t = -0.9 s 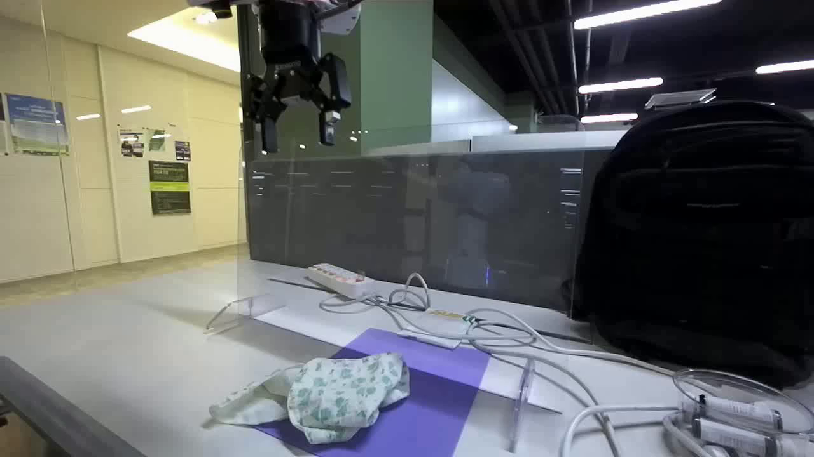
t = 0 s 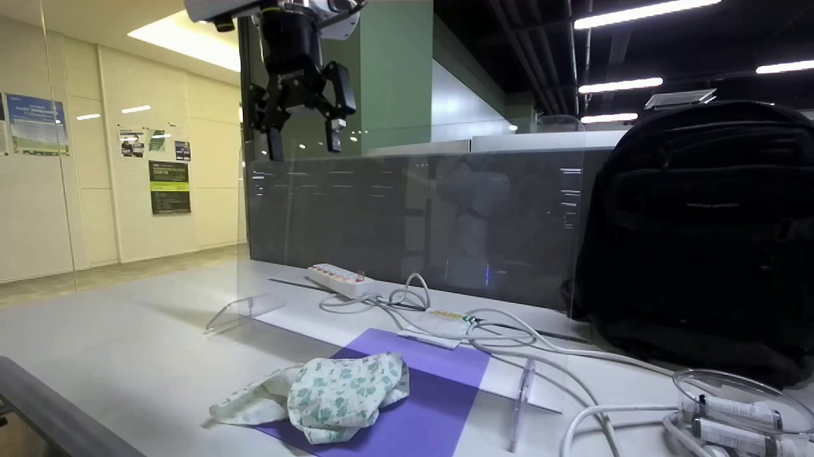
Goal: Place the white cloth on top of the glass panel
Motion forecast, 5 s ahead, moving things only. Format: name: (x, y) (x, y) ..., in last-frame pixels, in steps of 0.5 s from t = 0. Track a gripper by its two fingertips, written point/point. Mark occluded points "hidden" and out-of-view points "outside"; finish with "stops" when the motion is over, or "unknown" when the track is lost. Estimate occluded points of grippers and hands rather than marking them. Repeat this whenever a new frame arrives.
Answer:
white cloth with green pattern: (323, 396) (323, 396) (323, 396) (323, 396) (323, 396) (323, 396) (323, 396) (323, 397) (324, 394) (322, 374) (287, 314)
gripper: (333, 152)/(280, 161) (320, 196)/(266, 206) (326, 228)/(273, 237) (328, 240)/(274, 248) (329, 295)/(274, 295) (317, 353)/(258, 345) (324, 384)/(269, 376) (316, 405)/(289, 401) (310, 399)/(310, 399) (310, 333)/(309, 333) (293, 215)/(293, 215)

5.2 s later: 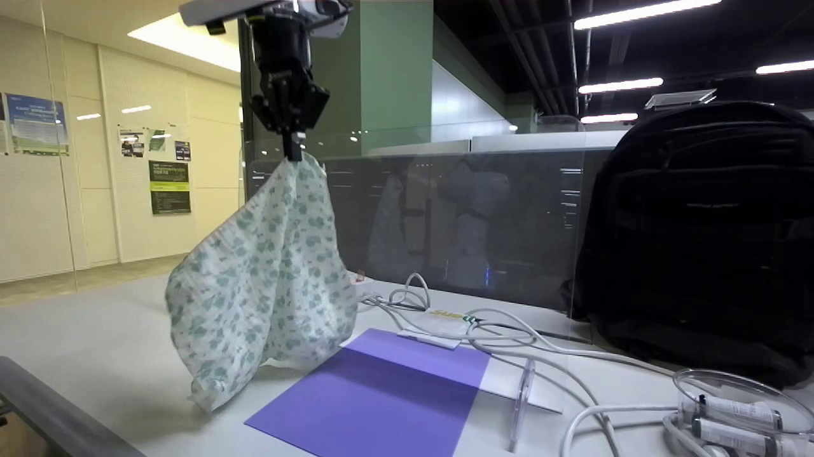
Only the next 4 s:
white cloth with green pattern: (265, 282) (308, 270) (330, 244) (347, 198) (359, 169) (368, 171) (368, 181) (369, 185) (370, 189)
gripper: (295, 162)/(294, 162) (299, 148)/(298, 148) (334, 129)/(334, 129) (357, 81)/(357, 81) (402, 63)/(402, 64) (420, 84)/(419, 84) (423, 122)/(422, 122) (417, 144)/(417, 145) (431, 136)/(416, 138)

